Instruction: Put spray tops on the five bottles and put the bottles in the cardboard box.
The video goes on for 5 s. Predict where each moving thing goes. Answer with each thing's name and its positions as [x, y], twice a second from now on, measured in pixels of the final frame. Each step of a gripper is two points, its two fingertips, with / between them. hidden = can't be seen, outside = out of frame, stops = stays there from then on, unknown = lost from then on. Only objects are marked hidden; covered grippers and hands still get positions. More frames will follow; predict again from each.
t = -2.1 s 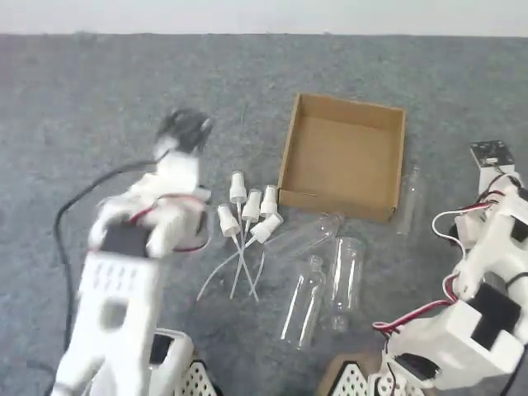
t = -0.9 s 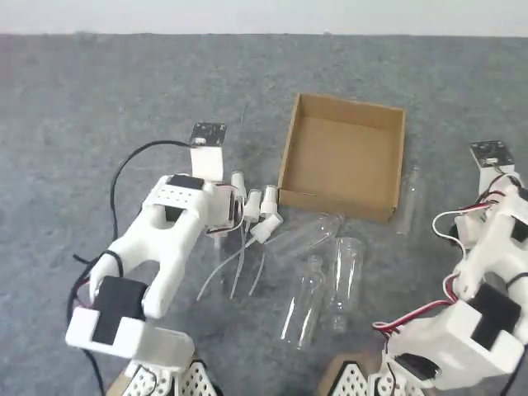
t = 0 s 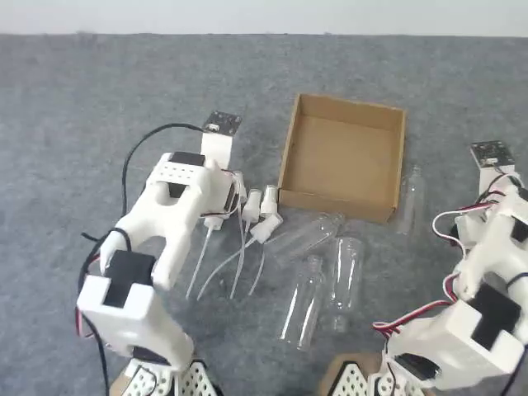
white spray top: [210, 230] [205, 229] [195, 217] [192, 229] [190, 225] [178, 184] [166, 129] [169, 118] [178, 124] [188, 130] [197, 135]
clear plastic bottle: hidden hidden [487, 252] hidden hidden [470, 215] hidden [246, 234] stops
left gripper: [209, 210]/[223, 215] [205, 210]/[219, 214] [193, 196]/[207, 200] [191, 206]/[205, 210] [188, 201]/[202, 205] [169, 161]/[188, 162] [146, 103]/[171, 100] [140, 81]/[166, 75] [152, 88]/[177, 82] [164, 95]/[188, 90] [176, 101]/[199, 97]
right gripper: [452, 238]/[478, 243] [453, 239]/[479, 245] [469, 238]/[497, 245] [451, 243]/[476, 250] [453, 230]/[477, 235] [392, 207]/[416, 203] [270, 216]/[293, 198] [219, 236]/[245, 211] stops

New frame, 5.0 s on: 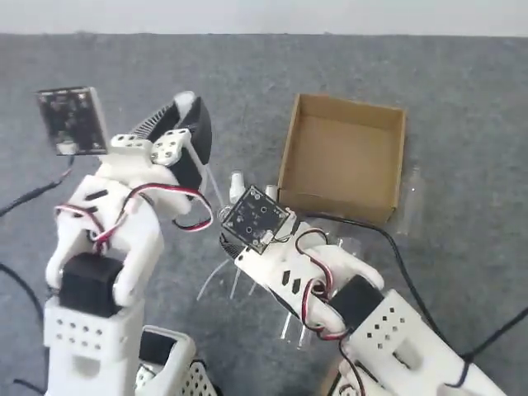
white spray top: [197, 135] [222, 153] [229, 161] [232, 168] [243, 150] [254, 121] [247, 115] [251, 112] [286, 93] [321, 69] [325, 77]
clear plastic bottle: [247, 236] [252, 215] [251, 207] [251, 207] [258, 193] [267, 166] [260, 162] [261, 158] [288, 136] [318, 107] [322, 112]
left gripper: [176, 101]/[199, 97] [203, 128]/[226, 126] [208, 137]/[240, 137] [191, 125]/[224, 127] [182, 130]/[218, 134] [178, 144]/[221, 152] [206, 163]/[249, 187] [222, 175]/[268, 204] [222, 176]/[254, 192] [222, 180]/[229, 184] [223, 180]/[229, 183]
right gripper: [220, 238]/[246, 213] [222, 209]/[246, 181] [218, 196]/[247, 168] [217, 193]/[247, 169] [227, 176]/[259, 155] [237, 146]/[273, 131] [230, 143]/[267, 129] [232, 140]/[270, 126] [262, 113]/[299, 104] [298, 81]/[333, 77] [304, 87]/[336, 84]

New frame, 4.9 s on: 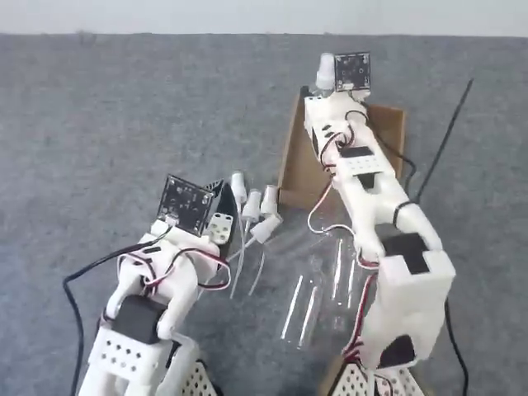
right gripper: [304, 87]/[337, 84] [303, 87]/[335, 84] [306, 85]/[346, 83] [304, 87]/[345, 83] [307, 79]/[350, 77] [311, 61]/[357, 60] [367, 120]/[408, 120] [417, 169]/[451, 172] [416, 190]/[447, 194] [413, 205]/[441, 210] [443, 219]/[469, 223]

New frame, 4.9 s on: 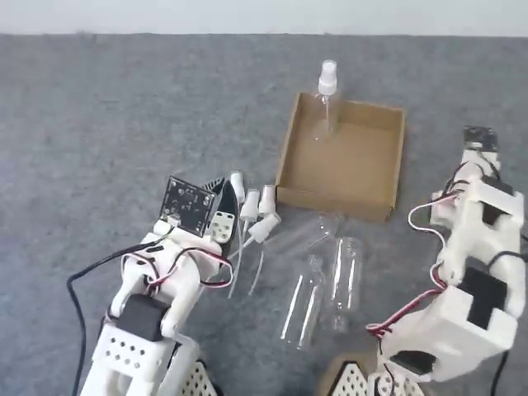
white spray top: [238, 207] [238, 207] [238, 207] [238, 207] [238, 207] [234, 209] [229, 212] [216, 210] [200, 221] [196, 230] [196, 232]
left gripper: [224, 177]/[229, 181] [204, 164]/[210, 166] [205, 169]/[212, 171] [204, 177]/[214, 179] [203, 186]/[216, 188] [210, 190]/[225, 193] [224, 191]/[238, 194] [217, 187]/[230, 190] [197, 199]/[212, 203] [191, 208]/[206, 212] [191, 210]/[205, 213]
right gripper: [441, 217]/[466, 223] [450, 225]/[478, 224] [460, 250]/[489, 246] [460, 266]/[488, 262] [452, 275]/[480, 274] [453, 270]/[480, 272] [461, 255]/[486, 260] [462, 252]/[486, 257] [449, 243]/[475, 248] [447, 231]/[475, 236] [439, 247]/[465, 251]

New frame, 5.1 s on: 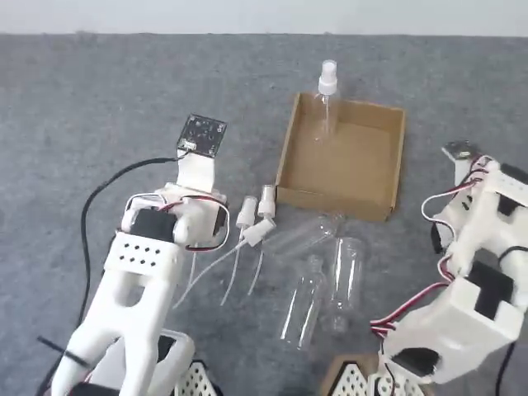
white spray top: [196, 232] [196, 232] [189, 219] [150, 148] [124, 128] [126, 112] [154, 122] [176, 137] [197, 152] [210, 171] [249, 137]
clear plastic bottle: hidden hidden hidden hidden [256, 214] [237, 229] [233, 221] [232, 220] [232, 219] [233, 219] [255, 185]
left gripper: [191, 210]/[205, 213] [191, 210]/[205, 213] [183, 191]/[200, 194] [128, 126]/[155, 121] [91, 101]/[124, 92] [91, 88]/[124, 76] [123, 95]/[153, 84] [151, 109]/[178, 101] [175, 122]/[201, 117] [185, 124]/[216, 127] [175, 152]/[206, 154]
right gripper: [436, 252]/[462, 255] [438, 258]/[462, 262] [427, 196]/[455, 195] [296, 196]/[323, 179] [224, 214]/[250, 187] [197, 222]/[226, 194] [198, 221]/[223, 186] [197, 223]/[223, 186] [197, 223]/[222, 186] [198, 223]/[225, 184] [227, 179]/[262, 151]

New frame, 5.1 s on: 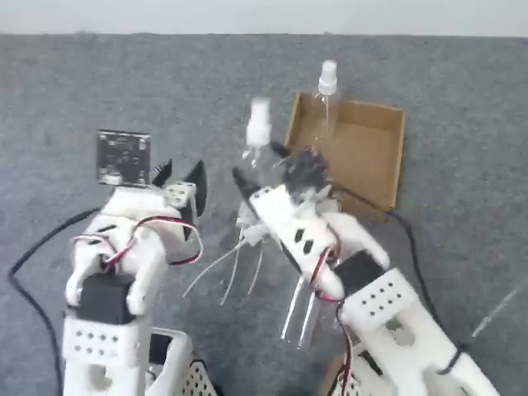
white spray top: [258, 128] [253, 103] [265, 105] [329, 85] [401, 69] [406, 75] [396, 81] [395, 82] [398, 86] [396, 86] [392, 86]
clear plastic bottle: [261, 177] [252, 153] [259, 153] [315, 132] [379, 113] [386, 114] [381, 119] [379, 120] [380, 121] hidden hidden
left gripper: [172, 159]/[202, 160] [215, 181]/[258, 195] [221, 181]/[264, 196] [220, 180]/[264, 195] [220, 180]/[258, 193] [220, 180]/[251, 190] stops
right gripper: [234, 168]/[271, 143] [228, 145]/[268, 129] [237, 147]/[277, 131] [298, 122]/[338, 112] [364, 97]/[404, 95] [371, 97]/[407, 95] [366, 102]/[400, 99] [362, 102]/[402, 97] [361, 103]/[411, 94] [361, 114]/[411, 105] [360, 150]/[404, 141]

